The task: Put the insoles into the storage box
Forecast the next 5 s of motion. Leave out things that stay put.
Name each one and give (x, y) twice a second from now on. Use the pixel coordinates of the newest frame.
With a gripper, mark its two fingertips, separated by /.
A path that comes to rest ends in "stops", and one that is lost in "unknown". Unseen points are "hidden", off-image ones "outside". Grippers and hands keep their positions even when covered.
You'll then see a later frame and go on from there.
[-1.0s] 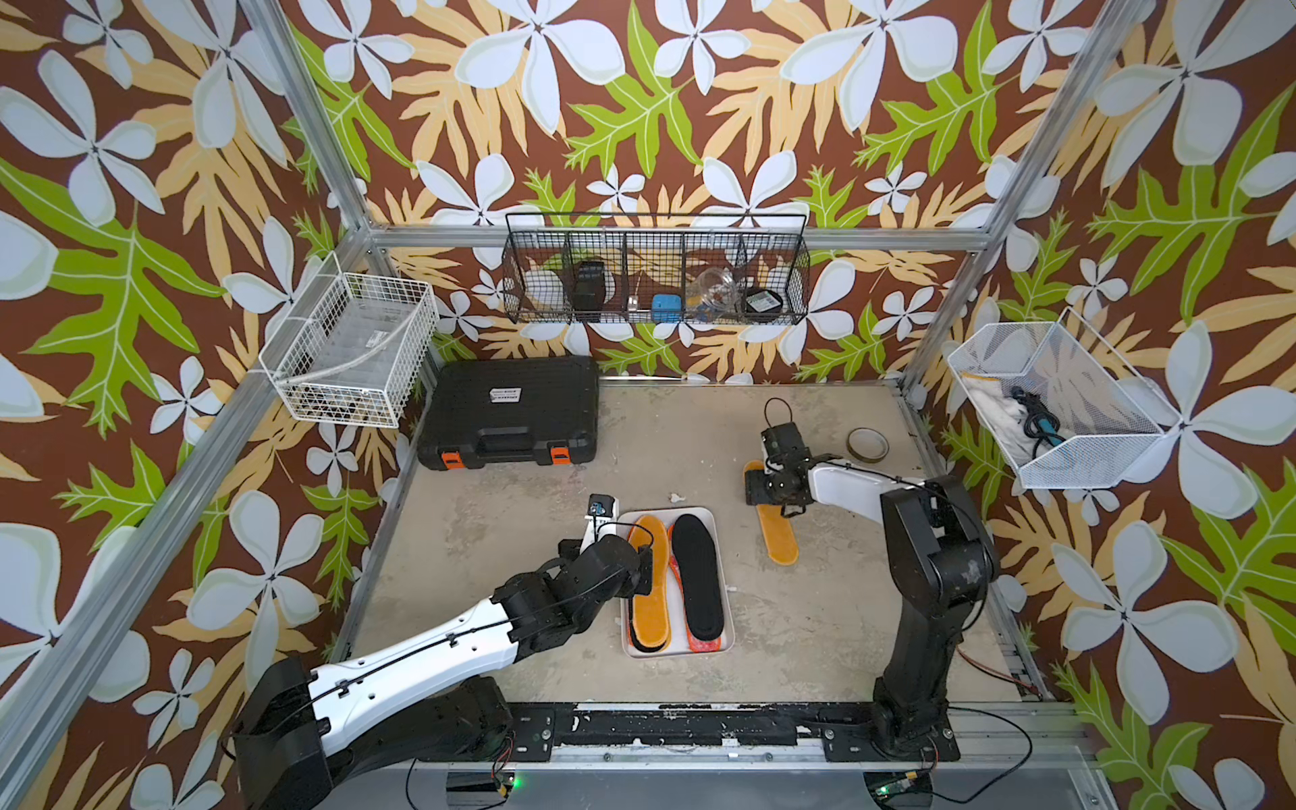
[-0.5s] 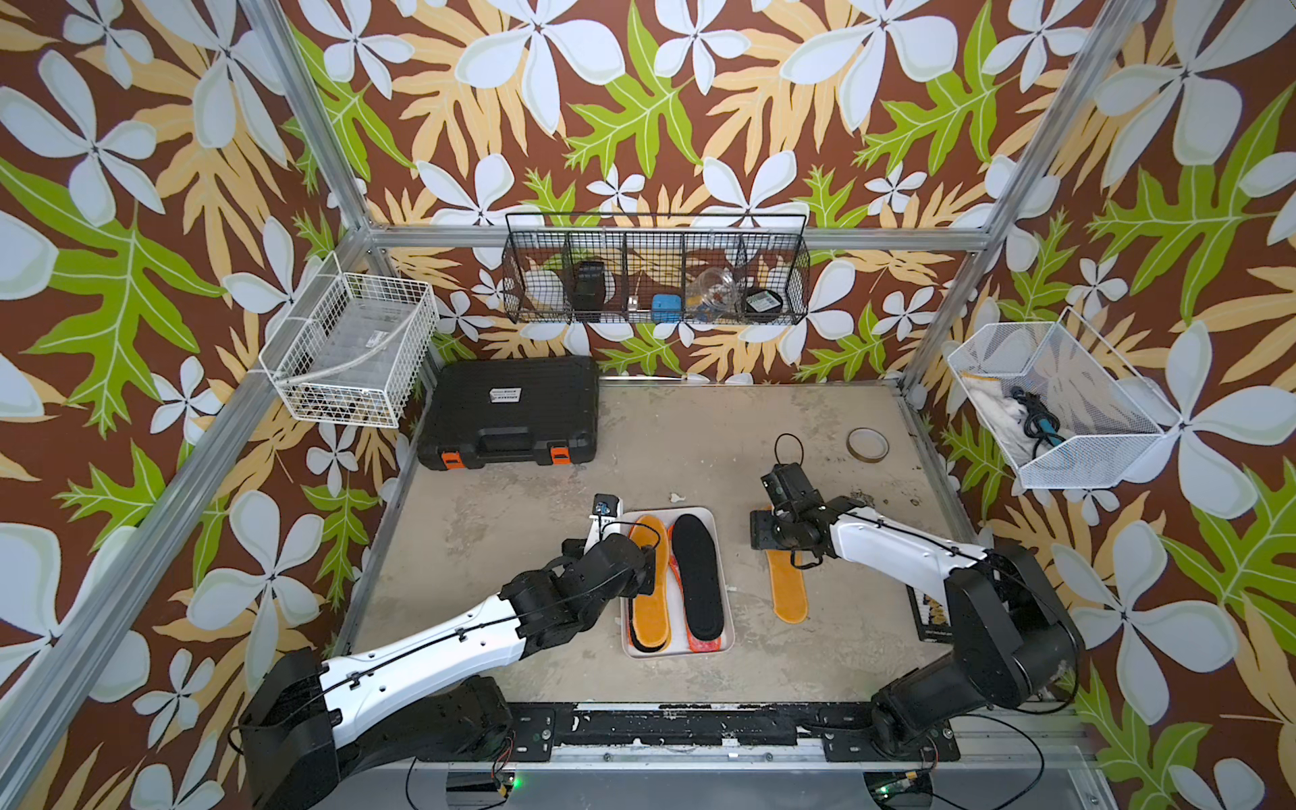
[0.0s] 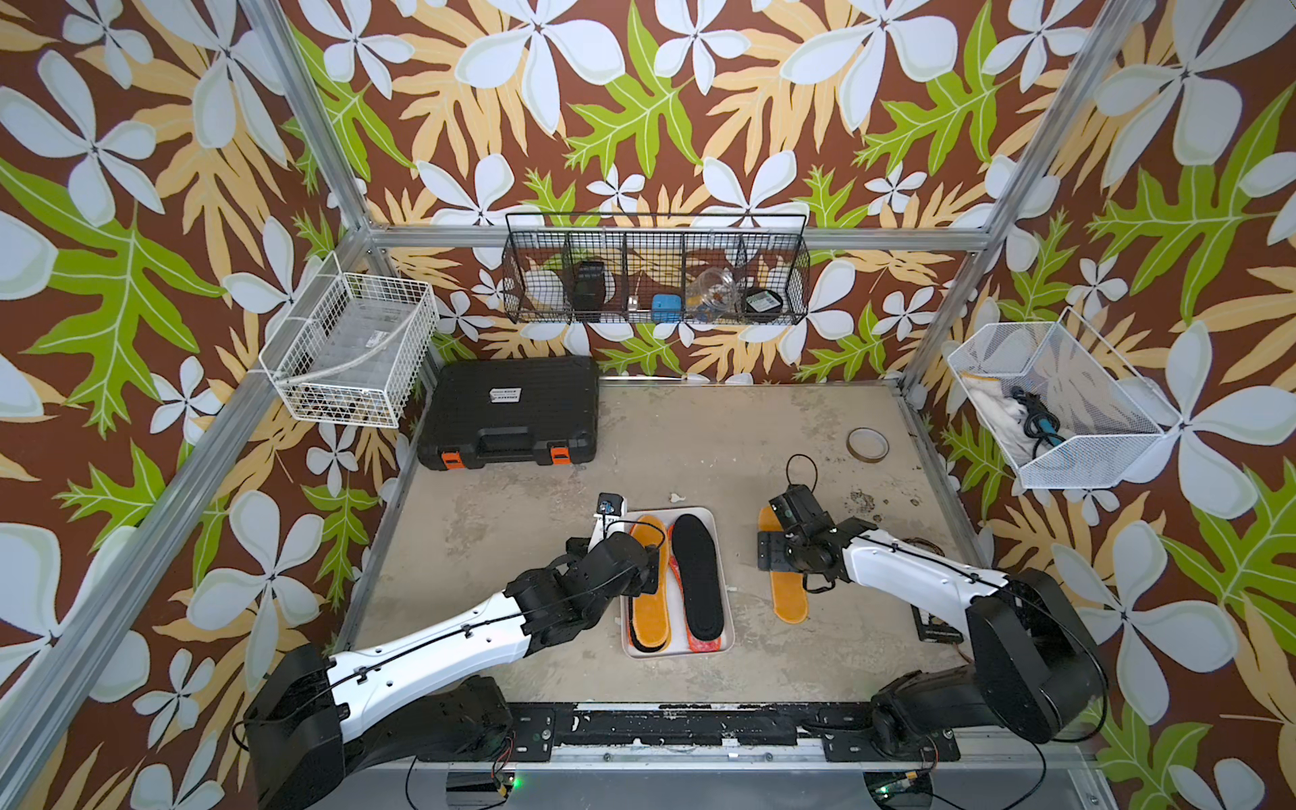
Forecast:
orange insole: (784, 565) (782, 561) (783, 551) (756, 549) (708, 560) (699, 573) stops
robot's left gripper: (600, 543)/(654, 550) (602, 544)/(656, 552) (601, 542)/(655, 550) (597, 538)/(652, 545) (595, 540)/(650, 546) (593, 543)/(647, 549) (591, 543)/(646, 548) (548, 504)/(608, 504) (454, 525)/(515, 506) (467, 515)/(521, 504) (468, 507)/(520, 498)
robot's right gripper: (762, 552)/(807, 555) (766, 556)/(797, 558) (771, 549)/(800, 551) (742, 533)/(770, 533) (684, 557)/(712, 557) (682, 569)/(711, 570) (679, 561)/(721, 562) (731, 500)/(787, 493) (832, 523)/(891, 530) (828, 511)/(883, 515) (832, 505)/(885, 507)

